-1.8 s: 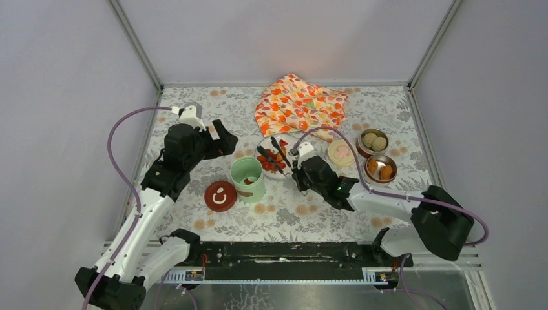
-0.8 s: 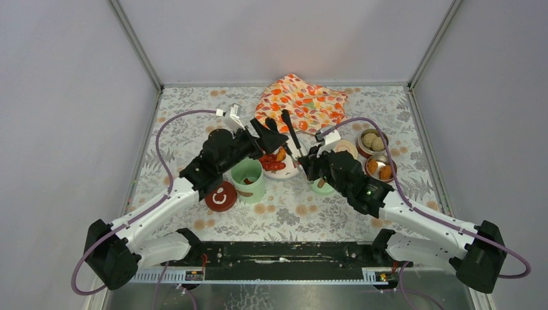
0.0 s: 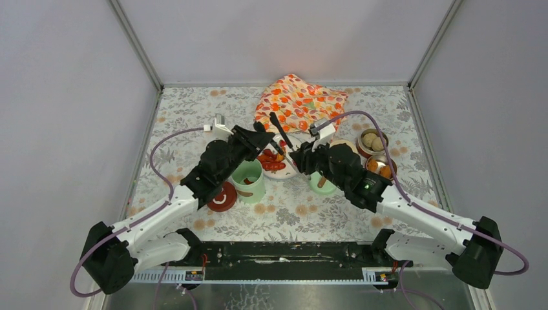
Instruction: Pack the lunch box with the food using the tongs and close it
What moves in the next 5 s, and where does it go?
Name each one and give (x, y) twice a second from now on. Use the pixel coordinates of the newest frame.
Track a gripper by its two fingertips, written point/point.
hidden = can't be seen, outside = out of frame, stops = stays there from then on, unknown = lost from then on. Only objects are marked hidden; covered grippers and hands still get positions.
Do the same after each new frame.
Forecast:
black-tipped metal tongs: (281, 144) (280, 145) (279, 147) (279, 147) (281, 149) (281, 150) (281, 151) (285, 155) (293, 157) (299, 157) (298, 157)
robot's left gripper: (271, 135)/(273, 132) (265, 137)/(267, 133) (265, 139)/(266, 135) (265, 139)/(266, 134) (265, 139)/(266, 134) (265, 142)/(267, 132) (265, 144)/(267, 132) (257, 148)/(265, 130) (218, 139)/(239, 128) (195, 138)/(223, 132) (179, 141)/(206, 132)
robot's right gripper: (290, 153)/(297, 150) (275, 160)/(292, 144) (275, 163)/(289, 148) (274, 159)/(285, 148) (276, 157)/(284, 149) (277, 158)/(284, 152) (277, 159)/(284, 153) (281, 162)/(289, 156) (294, 166)/(303, 161) (298, 164)/(307, 162) (291, 166)/(299, 166)

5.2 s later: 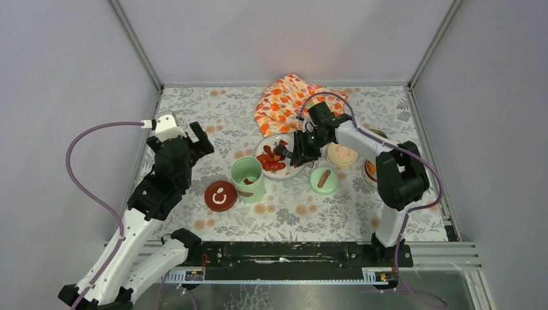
black-tipped metal tongs: (297, 157) (297, 156) (303, 147) (304, 143) (303, 142) (292, 165) (286, 172) (288, 169) stops
orange chicken wing: (277, 156) (277, 155) (275, 144) (271, 136) (266, 132) (252, 160) (246, 170) (248, 162) (254, 164) (251, 167) (253, 173)
robot's right gripper: (291, 164)/(297, 165) (293, 163)/(297, 163) (299, 154)/(303, 153) (300, 150)/(303, 149) (299, 150)/(303, 149) (289, 177)/(292, 174) (284, 182)/(287, 179) (286, 177)/(289, 175) (290, 176)/(294, 173) (287, 179)/(291, 176) (284, 178)/(290, 172)

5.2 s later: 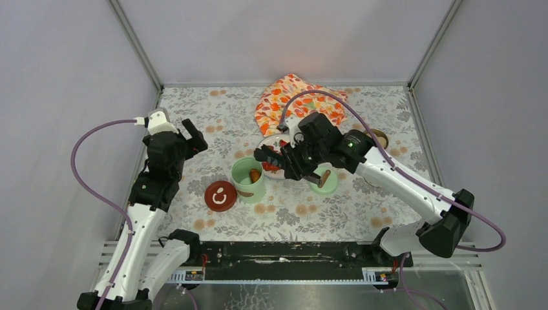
black-tipped metal tongs: (287, 166) (292, 161) (295, 157) (290, 151) (287, 152) (286, 155) (286, 154) (290, 153) stops
dark brown meat piece: (270, 149) (270, 149) (270, 149) (270, 149) (270, 149) (271, 147) (273, 145) (277, 142) (279, 140) (278, 134) (274, 128)
robot's right gripper: (286, 175)/(292, 169) (299, 164)/(306, 162) (292, 165)/(300, 163) (286, 158)/(293, 157) (284, 161)/(291, 160) (284, 163)/(291, 161) (286, 163)/(293, 160) (291, 163)/(299, 159) (293, 162)/(297, 160) (296, 154)/(300, 152) (290, 157)/(294, 155)

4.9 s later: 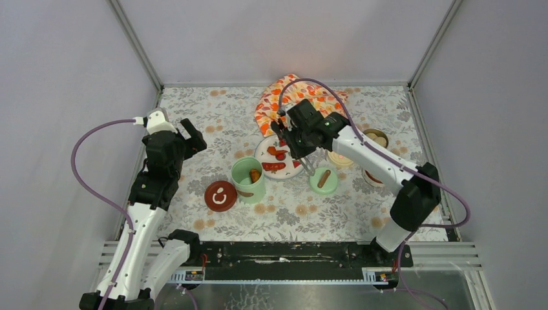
black-tipped metal tongs: (292, 148) (286, 158) (279, 169) (277, 174) (291, 156) (288, 157) (285, 155) (283, 154) (284, 154) (289, 150) (288, 149)
dark brown meat piece: (276, 126) (266, 141) (256, 157) (247, 171) (245, 180) stops
reddish chicken drumstick: (275, 151) hidden hidden hidden (275, 151) (274, 150) (272, 149) (271, 149) (271, 148) (273, 140) (268, 136)
robot's right gripper: (293, 156)/(297, 153) (275, 179)/(278, 175) (275, 186)/(280, 179) (277, 183)/(283, 176) (294, 162)/(300, 157) (291, 166)/(297, 161) (285, 163)/(292, 157) (286, 162)/(293, 157) (287, 163)/(291, 159) (292, 157)/(295, 154) (293, 152)/(296, 150)

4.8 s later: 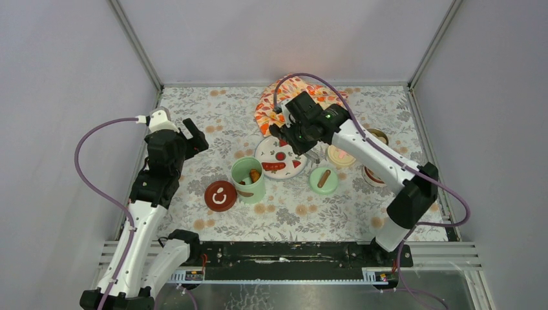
black-tipped metal tongs: (294, 144) (277, 159) (271, 172) (276, 168) (295, 156) (297, 164) (296, 169) (290, 168) (286, 166) (289, 156) (292, 149)
reddish chicken drumstick: (276, 130) (252, 146) (249, 171) (248, 177) stops
red sausage: (273, 166) (273, 166) hidden hidden (273, 166) (273, 166) (273, 165) (271, 163) (271, 162) (282, 161) (291, 161)
robot's right gripper: (295, 152)/(299, 149) (278, 167)/(282, 163) (271, 181)/(275, 176) (272, 181)/(278, 173) (295, 163)/(302, 157) (305, 173)/(312, 167) (299, 180)/(305, 174) (291, 175)/(297, 168) (289, 174)/(293, 168) (296, 165)/(299, 161) (293, 154)/(296, 151)

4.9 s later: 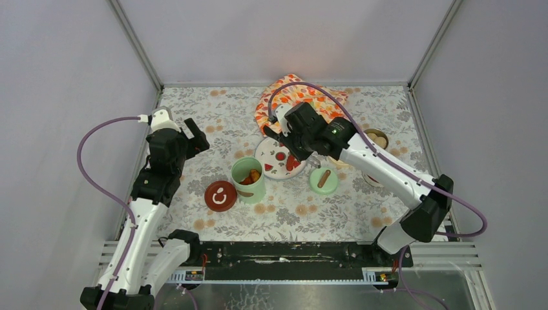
black-tipped metal tongs: (291, 147) (297, 160) (300, 167) (300, 167) (300, 165) (296, 158) (277, 159) (268, 170) (272, 169) (303, 169) (336, 180)
red sausage: (291, 160) (292, 163) (292, 165) (292, 164) (290, 161) (285, 150) (260, 148) (246, 165) (242, 174) stops
robot's right gripper: (293, 153)/(296, 150) (299, 169)/(306, 163) (303, 176)/(311, 172) (301, 179)/(309, 175) (301, 178)/(306, 175) (296, 166)/(301, 164) (277, 167)/(281, 164) (268, 177)/(271, 174) (268, 181)/(276, 174) (294, 169)/(304, 164) (337, 186)/(346, 186)

